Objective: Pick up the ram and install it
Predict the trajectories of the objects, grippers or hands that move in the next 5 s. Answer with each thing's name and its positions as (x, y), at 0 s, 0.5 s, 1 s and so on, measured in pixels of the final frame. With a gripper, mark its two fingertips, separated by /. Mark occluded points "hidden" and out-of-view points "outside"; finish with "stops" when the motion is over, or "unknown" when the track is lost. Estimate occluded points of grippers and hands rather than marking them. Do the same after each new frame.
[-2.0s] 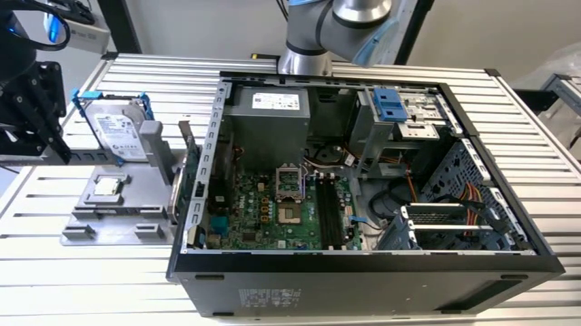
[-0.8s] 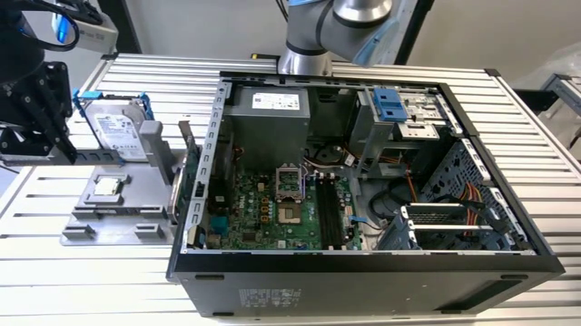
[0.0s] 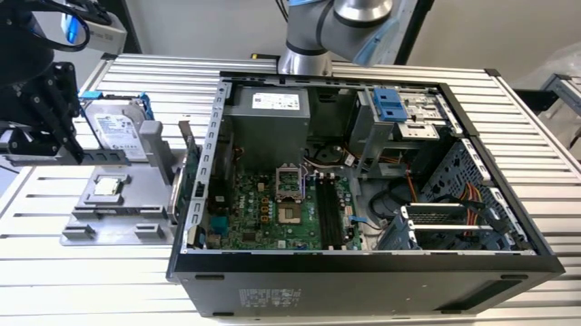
RAM stick: (69, 157) (74, 157) (79, 157) (85, 157) (93, 157) (99, 157) (106, 157) (112, 157) (117, 157) (124, 158) (132, 158)
gripper: (73, 159)/(73, 159) (78, 159)/(78, 159) (84, 159)/(84, 159) (90, 159)/(90, 159) (97, 159)/(97, 159) (104, 159)/(104, 159) (110, 159)/(110, 159) (115, 159)/(115, 159) (121, 159)/(121, 159) (130, 159)/(130, 159) (138, 160)/(138, 160)

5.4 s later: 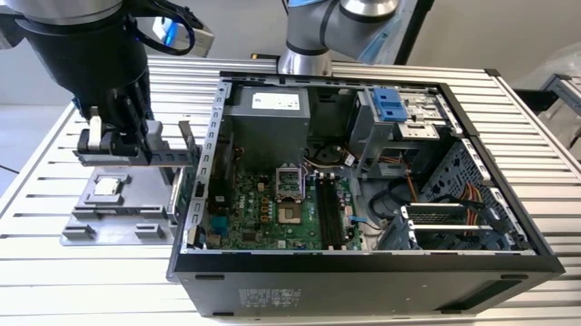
RAM stick: (138, 158) (143, 158) (148, 158) (152, 158) (157, 158) (163, 158) (170, 158) (176, 158) (183, 158) (190, 158) (197, 158)
gripper: (143, 160)/(143, 160) (148, 160)/(148, 160) (153, 160)/(153, 160) (158, 160)/(158, 160) (164, 160)/(164, 160) (171, 160)/(171, 160) (178, 160)/(178, 160) (185, 160)/(185, 160) (192, 160)/(192, 160) (199, 160)/(199, 160) (205, 160)/(205, 160)

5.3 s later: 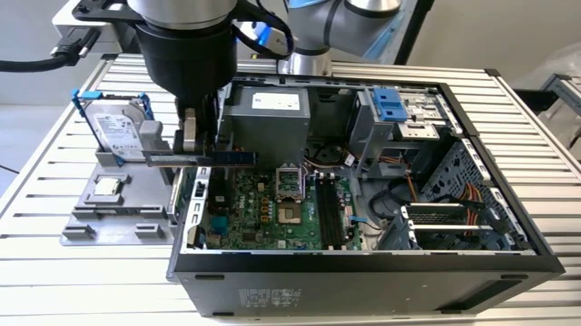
RAM stick: (201, 158) (208, 158) (215, 158) (223, 158) (230, 158) (236, 158) (243, 158) (249, 158) (253, 156) (256, 154) (261, 152)
gripper: (208, 160)/(208, 160) (215, 160)/(215, 160) (221, 160)/(221, 160) (227, 160)/(227, 160) (234, 160)/(234, 160) (241, 160)/(241, 160) (249, 160)/(249, 160) (256, 160)/(256, 160) (260, 160)/(260, 160) (263, 157)/(263, 157) (268, 154)/(268, 154)

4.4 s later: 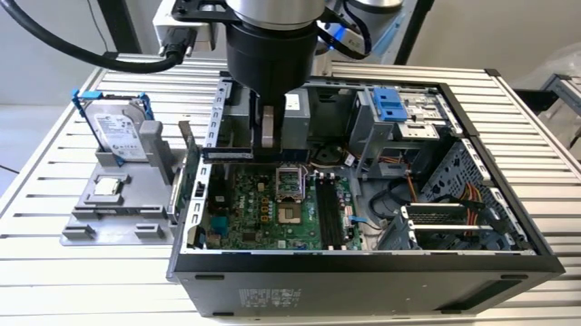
RAM stick: (255, 155) (260, 152) (266, 150) (272, 149) (280, 148) (288, 148) (296, 148) (303, 148) (311, 147) (319, 147) (321, 144)
gripper: (263, 157)/(263, 157) (267, 155)/(267, 155) (271, 152)/(271, 152) (278, 151)/(278, 151) (285, 151)/(285, 151) (294, 150)/(294, 150) (302, 150)/(302, 150) (310, 150)/(310, 150) (318, 150)/(318, 150) (324, 149)/(324, 149) (326, 145)/(326, 145)

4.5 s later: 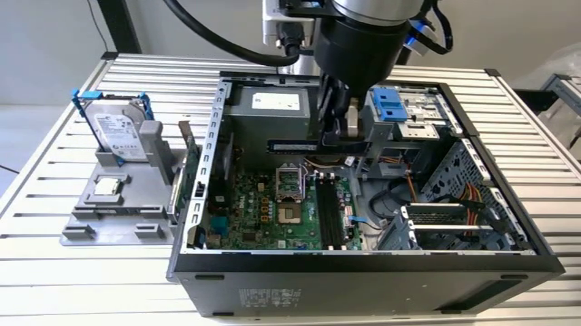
RAM stick: (319, 147) (321, 144) (324, 141) (327, 138) (334, 137) (342, 136) (348, 135) (350, 135) (352, 134) stops
gripper: (324, 149)/(324, 149) (326, 145)/(326, 145) (327, 141)/(327, 141) (331, 139)/(331, 139) (340, 139)/(340, 139) (347, 138)/(347, 138) (352, 137)/(352, 137) (357, 136)/(357, 136) stops

